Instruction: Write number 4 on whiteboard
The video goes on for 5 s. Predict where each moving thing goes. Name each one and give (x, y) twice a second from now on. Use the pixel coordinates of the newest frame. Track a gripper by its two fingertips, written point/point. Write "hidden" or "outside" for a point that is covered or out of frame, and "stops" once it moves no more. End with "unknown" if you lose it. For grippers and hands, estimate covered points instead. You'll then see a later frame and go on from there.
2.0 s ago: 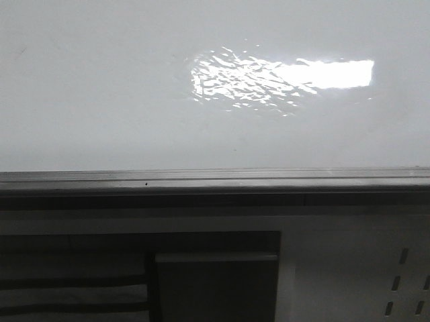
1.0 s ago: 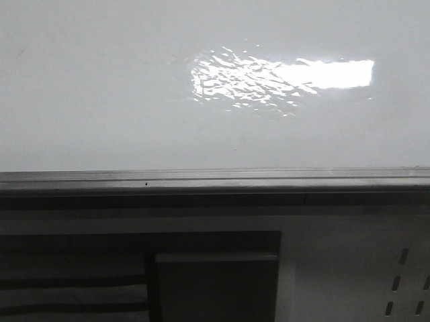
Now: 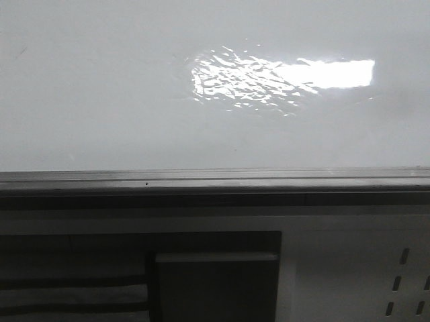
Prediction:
black-tipped marker wrapped in tape: hidden hidden hidden hidden hidden hidden hidden (19, 26) (98, 4) (200, 8) (201, 6)
robot's left gripper: outside outside outside outside outside outside outside outside/(2, 57) outside/(109, 2) (202, 12)/(204, 15) (202, 11)/(203, 14)

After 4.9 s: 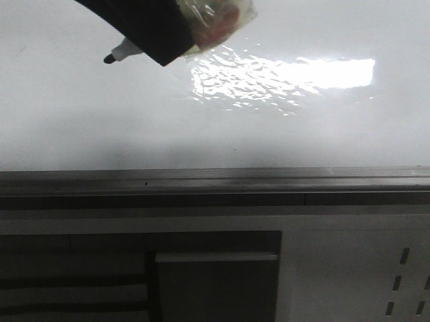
black-tipped marker wrapped in tape: (202, 6) (200, 7) (216, 14) (258, 14) (310, 7) (298, 18) (260, 35) (284, 30) (279, 79) (260, 52) (254, 11)
robot's left gripper: (203, 11)/(204, 14) (201, 12)/(202, 15) (201, 4)/(203, 12) outside outside outside outside outside outside outside outside/(144, 7)
robot's right gripper: outside outside outside outside outside outside (263, 32)/(273, 32) (326, 49)/(334, 50) (278, 54)/(287, 55) outside outside

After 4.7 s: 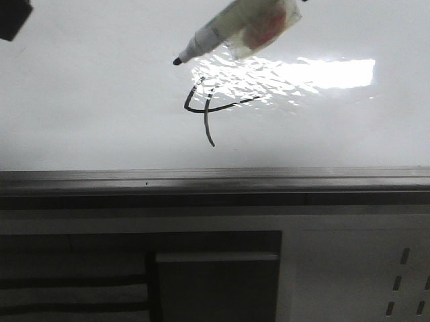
black-tipped marker wrapped in tape: (254, 11) (254, 11) (252, 14) (196, 11) (114, 1) hidden hidden hidden hidden hidden hidden
robot's left gripper: outside (206, 13)/(211, 24) (243, 16)/(248, 23) (239, 25)/(241, 29) outside outside outside outside outside outside outside

